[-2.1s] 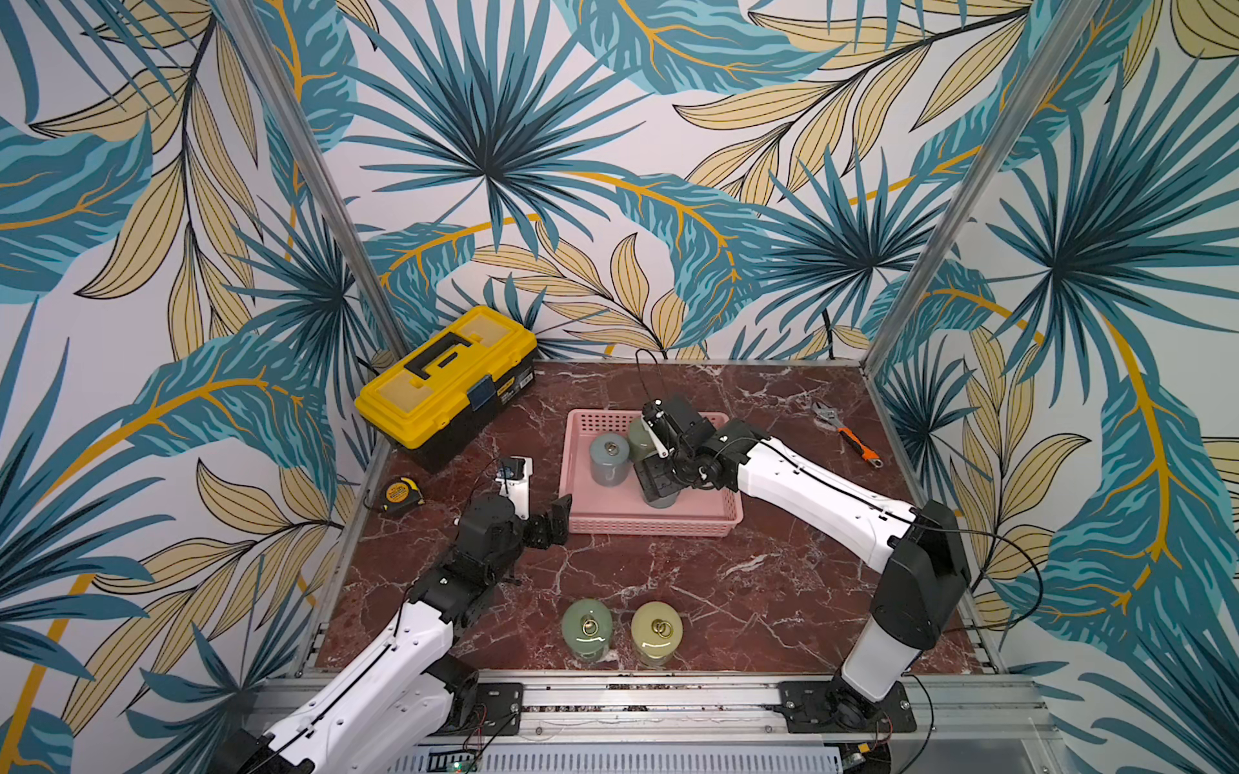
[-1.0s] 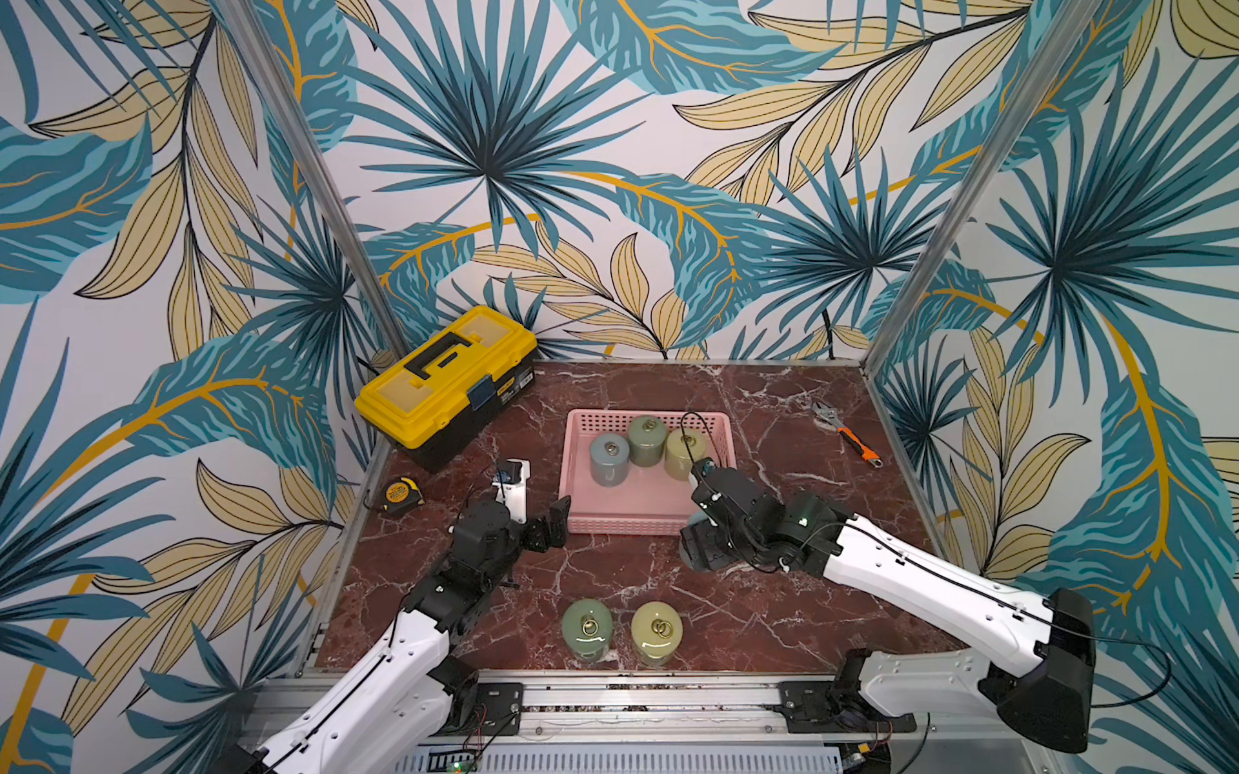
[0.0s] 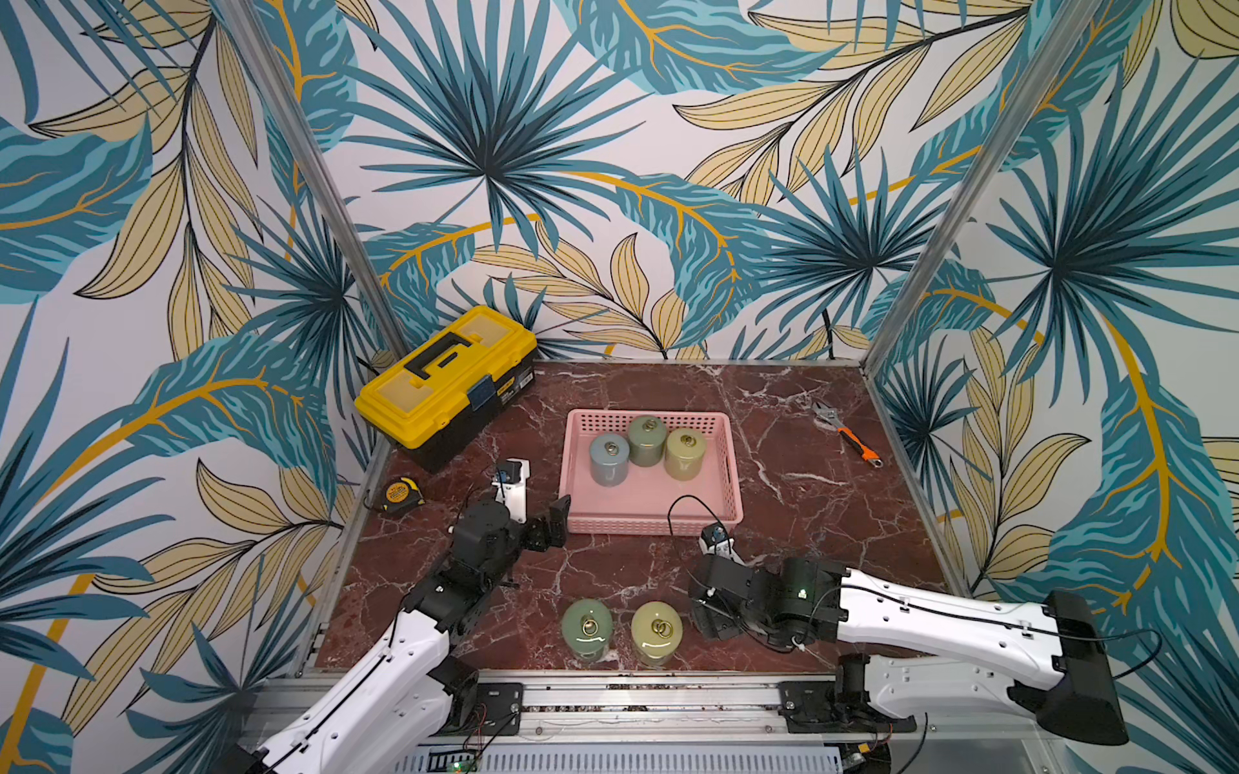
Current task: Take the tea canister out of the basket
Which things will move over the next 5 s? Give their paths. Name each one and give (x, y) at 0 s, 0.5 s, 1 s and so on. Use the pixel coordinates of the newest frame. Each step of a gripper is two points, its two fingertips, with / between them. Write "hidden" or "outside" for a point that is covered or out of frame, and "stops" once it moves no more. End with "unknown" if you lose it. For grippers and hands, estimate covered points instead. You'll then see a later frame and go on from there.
robot's left gripper: (519, 491)/(568, 498) (519, 491)/(568, 498) (519, 491)/(568, 498) (519, 491)/(568, 498) (519, 491)/(568, 498) (532, 493)/(579, 503) (555, 466)/(601, 476) (569, 459)/(615, 469) (581, 453)/(626, 466) (585, 446)/(629, 460) (591, 446)/(632, 460)
robot's right gripper: (697, 609)/(741, 591) (698, 625)/(742, 608) (699, 632)/(744, 616) (693, 634)/(744, 618) (688, 628)/(741, 612) (689, 583)/(742, 567) (702, 531)/(753, 516) (710, 498)/(759, 486) stops

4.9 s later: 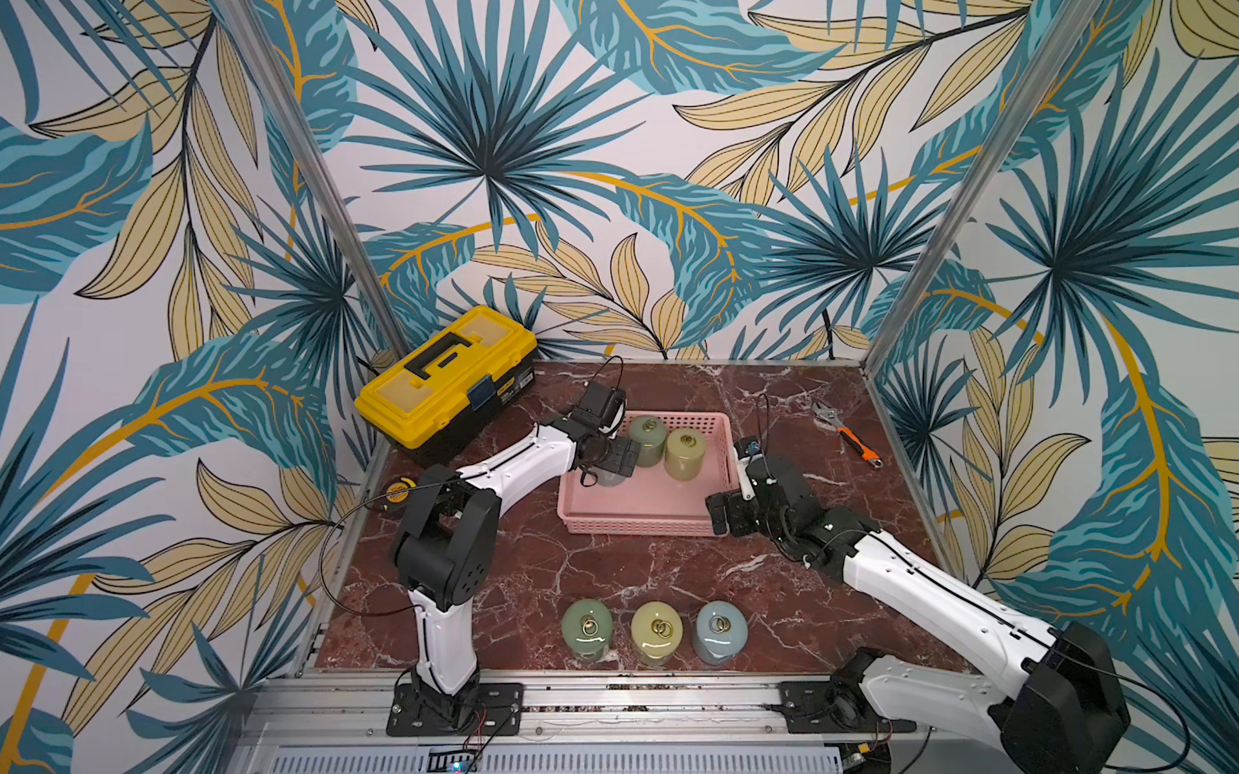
blue tea canister: (610, 459) (610, 459) (610, 459) (609, 454) (608, 452) (612, 460) (627, 483) (645, 514) (656, 541) (660, 556) (660, 564)
robot's left gripper: (590, 445)/(633, 459) (593, 447)/(630, 460) (594, 447)/(630, 460) (593, 446)/(630, 459) (593, 434)/(632, 448) (593, 443)/(633, 460) (607, 466)/(648, 488) (630, 497)/(669, 526) (639, 519)/(678, 550) (645, 534)/(683, 564) (644, 543)/(682, 571)

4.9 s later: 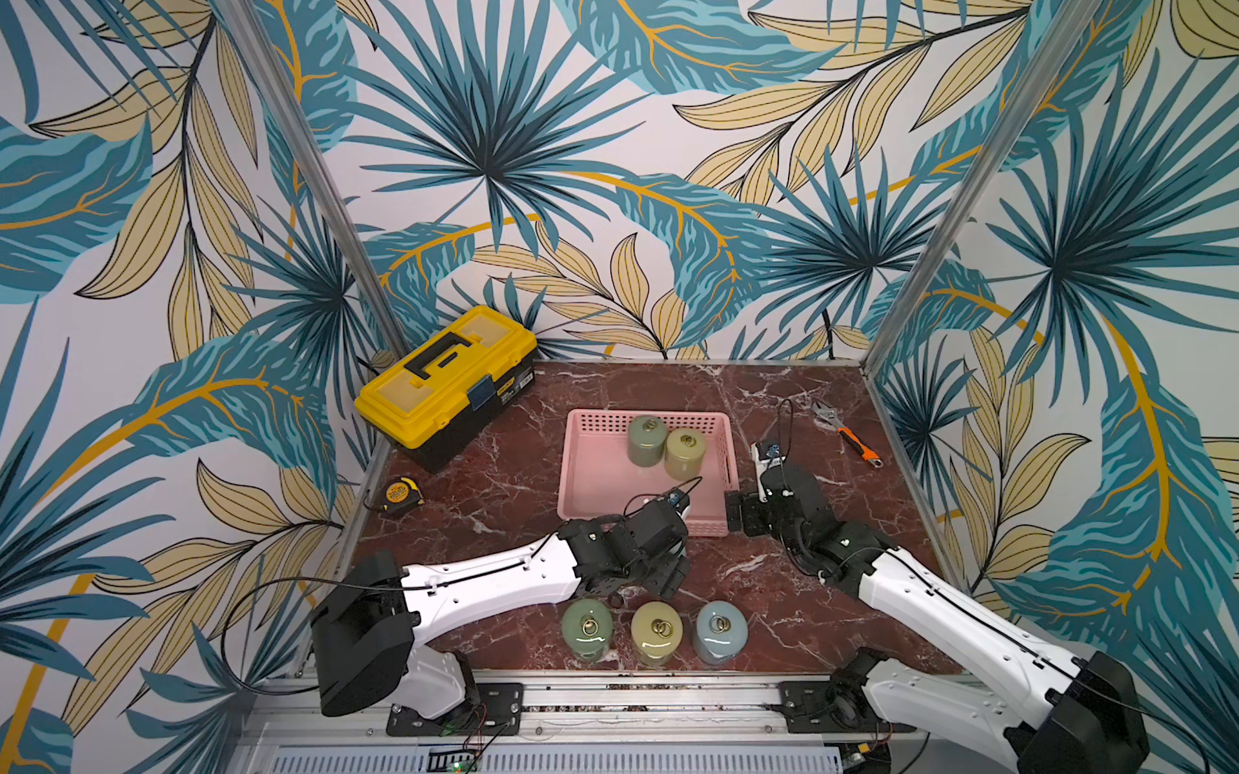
robot's left gripper: (645, 541)/(683, 570) (641, 549)/(679, 577) (641, 552)/(679, 580) (640, 556)/(678, 584) (638, 556)/(680, 585) (633, 551)/(679, 581) (625, 511)/(676, 536) (564, 489)/(616, 505) (535, 490)/(589, 506) (530, 484)/(584, 498) (528, 483)/(583, 497)
robot's right gripper: (726, 494)/(777, 486) (727, 494)/(778, 485) (727, 494)/(778, 486) (727, 494)/(778, 486) (727, 494)/(778, 486) (725, 495)/(776, 487) (708, 496)/(755, 481) (697, 484)/(743, 467) (684, 468)/(728, 451) (672, 456)/(713, 440) (665, 453)/(706, 438)

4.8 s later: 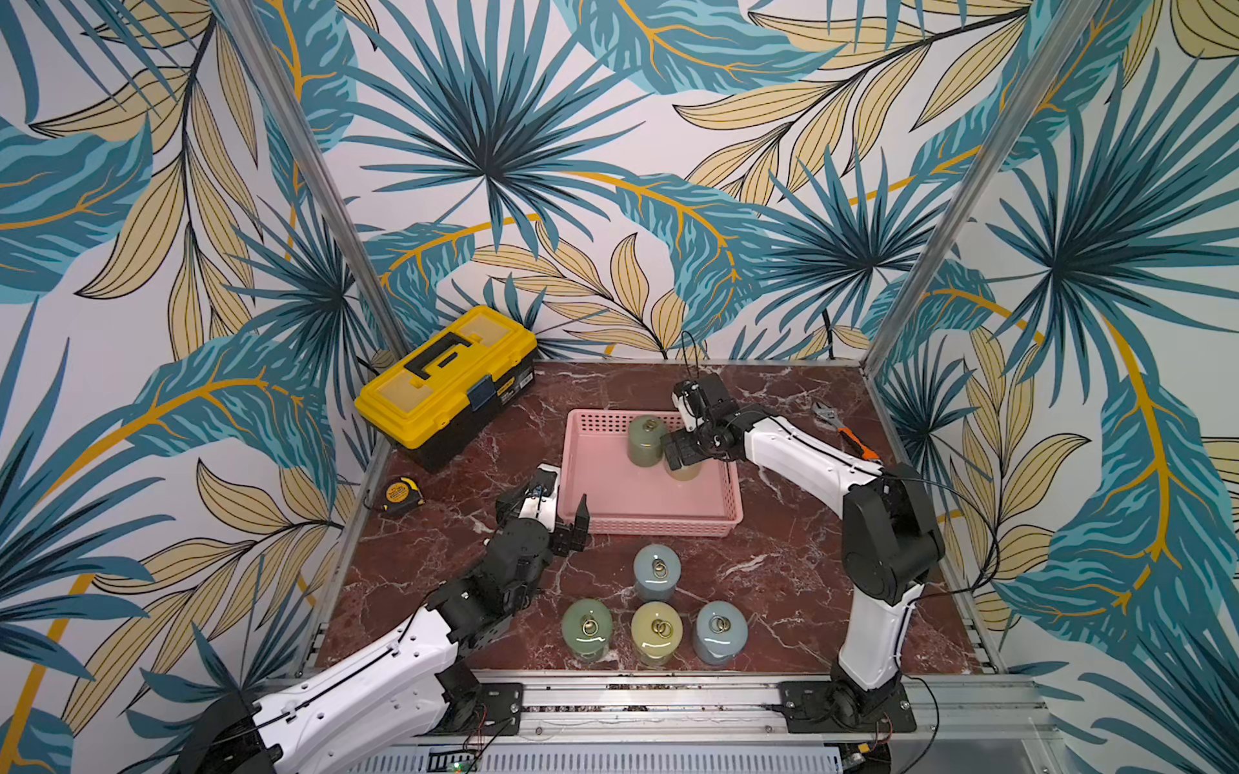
yellow-green tea canister: (683, 455) (683, 455) (683, 455) (685, 455) (693, 453) (703, 455) (713, 470) (722, 497) (722, 524) (718, 550) (712, 560)
robot's right gripper: (666, 453)/(707, 438) (665, 456)/(705, 442) (667, 456)/(702, 445) (668, 456)/(703, 445) (675, 447)/(712, 436) (685, 453)/(724, 441) (696, 474)/(737, 462) (705, 502)/(748, 488) (704, 536)/(748, 521) (700, 555)/(743, 542) (691, 564)/(733, 553)

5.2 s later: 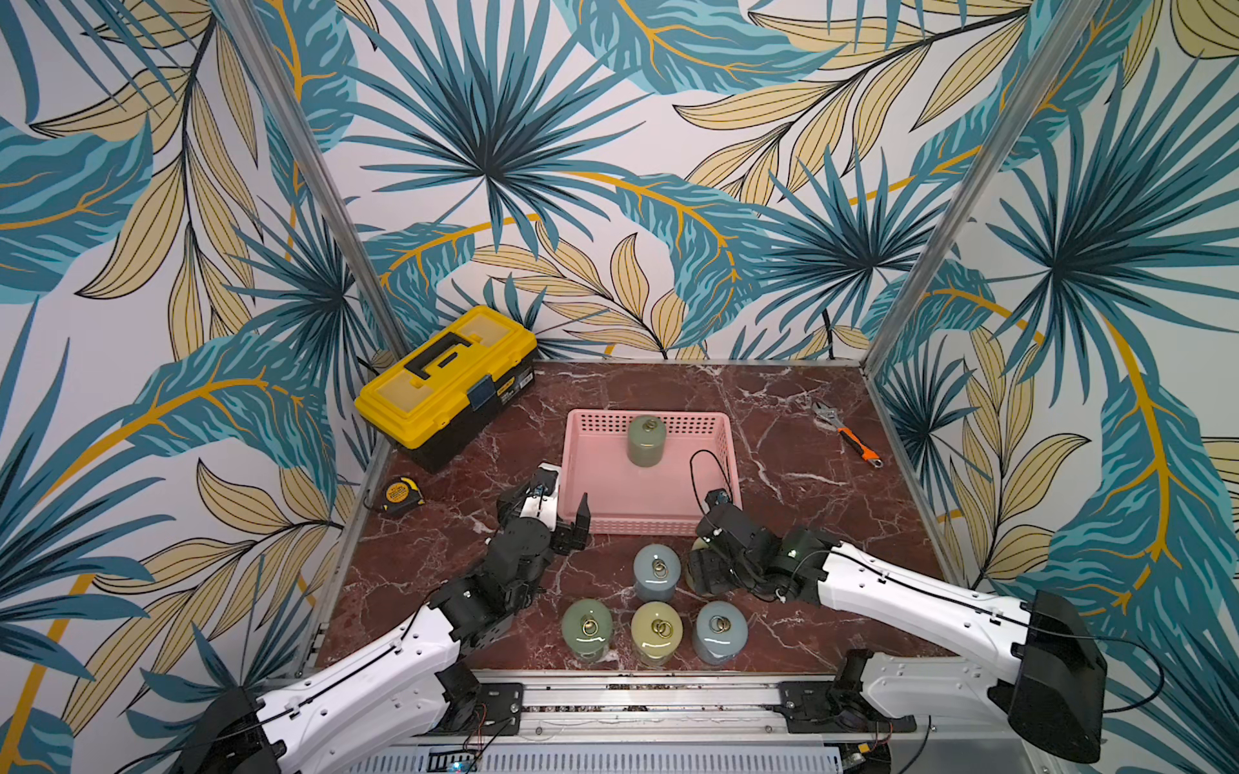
robot's left gripper: (529, 482)/(584, 496) (529, 482)/(584, 496) (529, 482)/(584, 496) (530, 482)/(584, 496) (549, 481)/(601, 502) (586, 462)/(636, 485) (604, 452)/(655, 466) (617, 435)/(667, 442) (618, 437)/(665, 444) (624, 438)/(668, 447) (626, 426)/(670, 435)
robot's right gripper: (690, 568)/(733, 557) (690, 575)/(733, 564) (689, 576)/(731, 567) (684, 577)/(733, 566) (685, 560)/(734, 546) (701, 522)/(751, 509) (706, 502)/(755, 488) stops

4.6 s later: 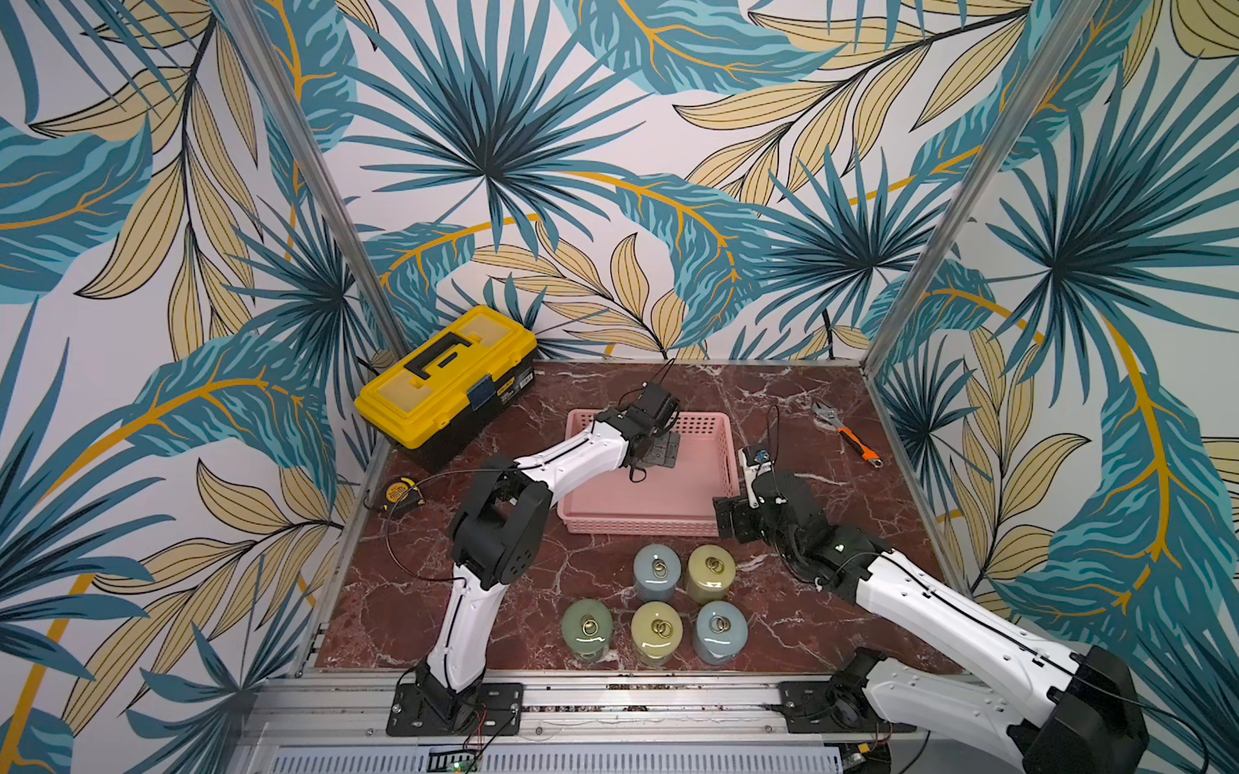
green tea canister: (647, 439) (647, 439) (647, 440) (648, 443) (645, 435) (633, 453) (623, 476) (611, 505) (601, 535) (595, 558) (597, 563)
robot's left gripper: (622, 440)/(667, 449) (627, 426)/(671, 436) (630, 430)/(667, 438) (633, 431)/(670, 440) (627, 420)/(667, 429) (615, 434)/(657, 448) (608, 458)/(651, 477) (590, 494)/(633, 515) (576, 527)/(619, 548) (576, 542)/(617, 561) (580, 546)/(621, 564)

